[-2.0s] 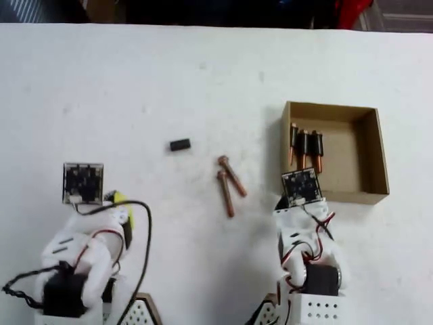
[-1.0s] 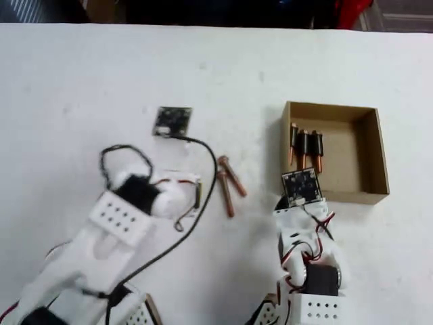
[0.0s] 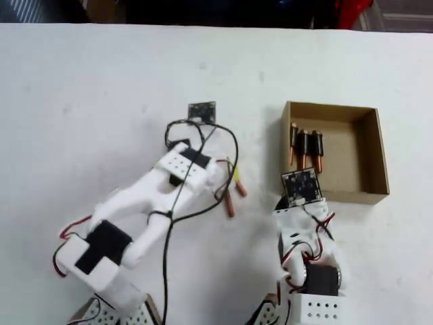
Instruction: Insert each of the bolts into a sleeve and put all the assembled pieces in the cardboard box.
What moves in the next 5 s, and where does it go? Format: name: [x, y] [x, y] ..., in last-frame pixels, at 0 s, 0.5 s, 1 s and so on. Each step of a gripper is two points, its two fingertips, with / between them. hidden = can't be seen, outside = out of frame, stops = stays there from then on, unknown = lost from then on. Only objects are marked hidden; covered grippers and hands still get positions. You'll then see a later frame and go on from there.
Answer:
copper bolt: [226, 194] [226, 194] [222, 194] [215, 196] [212, 198] [201, 200] [187, 201] [171, 202] [161, 198] [156, 191] [151, 184]
left gripper: [216, 177]/[237, 175] [217, 180]/[235, 176] [215, 182]/[230, 178] [211, 185]/[221, 183] [207, 188]/[217, 186] [197, 189]/[207, 190] [184, 191]/[193, 192] [168, 194]/[177, 195] [157, 190]/[166, 191] [152, 182]/[161, 183] [147, 174]/[157, 175]
right gripper: [286, 190]/[297, 188] [286, 190]/[297, 188] [286, 190]/[297, 188] [286, 190]/[297, 188] [286, 190]/[297, 188] [286, 190]/[297, 188] [280, 192]/[292, 189] [264, 193]/[276, 189] [245, 185]/[258, 179] [228, 172]/[242, 165] [211, 160]/[226, 152]

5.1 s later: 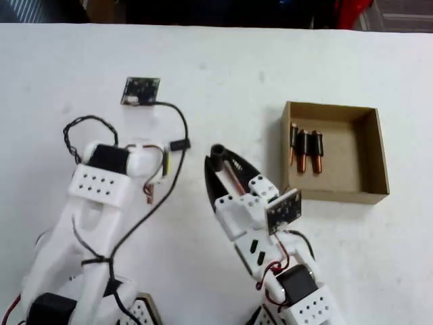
copper bolt: [150, 182] [150, 129] [169, 101] [197, 108] [212, 112] [218, 117] [221, 125] [212, 120] [210, 117] [210, 118] [214, 131]
left gripper: [145, 172]/[156, 173] [145, 117]/[156, 117] [163, 95]/[178, 97] [191, 102]/[206, 105] [206, 104]/[222, 108] [212, 109]/[228, 114] [216, 117]/[232, 122] [206, 111]/[222, 117] [203, 109]/[219, 114] [204, 110]/[220, 114] [208, 123]/[223, 128]

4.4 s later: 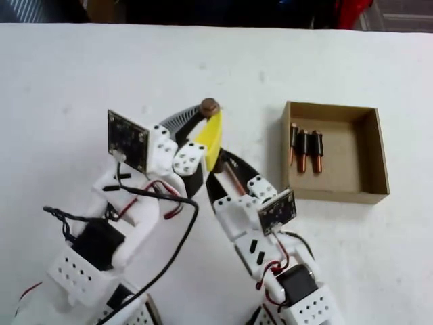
copper bolt: [210, 115] [213, 129] [217, 142] [217, 145] [217, 149] [217, 154] [216, 159] [226, 160] [242, 159] [260, 156] [285, 146]
black sleeve: [217, 159] hidden hidden hidden [217, 159] [217, 160] [216, 160] [226, 160] [242, 159] [260, 156] [285, 143]
left gripper: [203, 107]/[219, 112] [207, 120]/[222, 125] [211, 133]/[225, 138] [212, 136]/[226, 141] [212, 138]/[237, 144] [197, 126]/[222, 132] [180, 110]/[200, 115] [154, 115]/[169, 118] [123, 134]/[132, 135] [101, 152]/[104, 152] [110, 169]/[114, 170]
right gripper: [208, 160]/[223, 151] [208, 160]/[223, 151] [208, 160]/[223, 151] [208, 160]/[223, 151] [208, 160]/[224, 152] [208, 160]/[224, 151] [207, 160]/[223, 151] [217, 159]/[233, 151] [233, 158]/[249, 151] [251, 154]/[267, 150] [276, 143]/[292, 139]

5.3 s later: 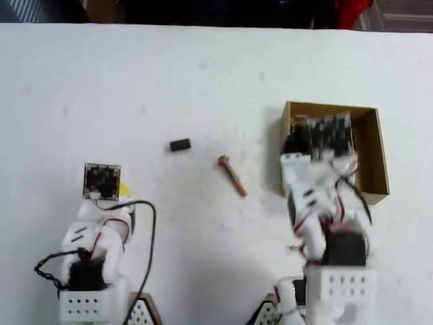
copper bolt: [300, 139] hidden [333, 149] [329, 152] [329, 152] hidden [329, 152] stops
black sleeve: [300, 135] [328, 123] hidden [329, 145] hidden hidden [329, 145] stops
left gripper: [115, 180]/[120, 181] [113, 193]/[119, 194] [111, 196]/[116, 197] [111, 196]/[116, 197] [110, 197]/[114, 198] [104, 199]/[109, 200] [98, 200]/[103, 201] [92, 202]/[97, 202] stops
right gripper: [291, 136]/[307, 133] [323, 127]/[337, 127] [326, 143]/[340, 144] [321, 142]/[337, 141] [305, 128]/[324, 126] [253, 119]/[270, 113] [205, 129]/[221, 122] [180, 137]/[195, 129] [176, 143]/[188, 132] [177, 148]/[187, 135] [178, 154]/[185, 137]

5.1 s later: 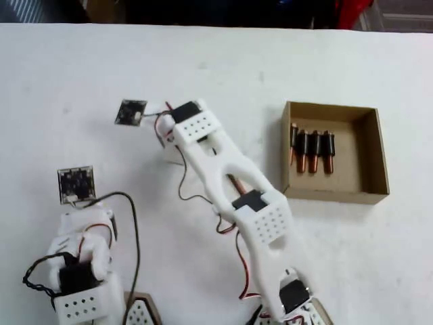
right gripper: [179, 155]/[185, 137] [178, 153]/[186, 137] [175, 152]/[184, 137] [166, 150]/[177, 135] [165, 152]/[177, 139] [167, 150]/[179, 138] [171, 151]/[179, 140] [182, 153]/[190, 143] [196, 158]/[204, 148] [208, 173]/[217, 162] [214, 192]/[223, 182]

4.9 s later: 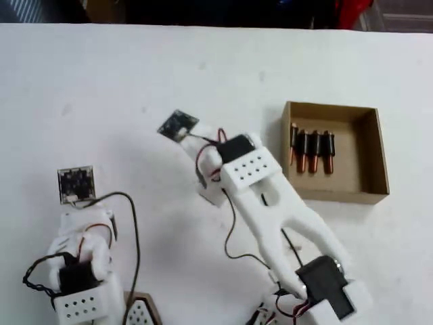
left gripper: [91, 202]/[95, 202] [91, 202]/[95, 202] [91, 202]/[95, 202] [91, 202]/[95, 202] [91, 202]/[95, 202] [91, 202]/[95, 202] [91, 202]/[96, 202] [91, 202]/[96, 202] [91, 202]/[96, 202] [100, 193]/[105, 193] [109, 183]/[114, 183]
right gripper: [214, 188]/[223, 178] [216, 205]/[224, 196] [213, 209]/[221, 200] [210, 208]/[218, 198] [209, 208]/[217, 198] [212, 202]/[220, 193] [210, 193]/[219, 183] [210, 179]/[221, 169] [250, 183]/[262, 175] [258, 185]/[270, 178] [265, 188]/[277, 182]

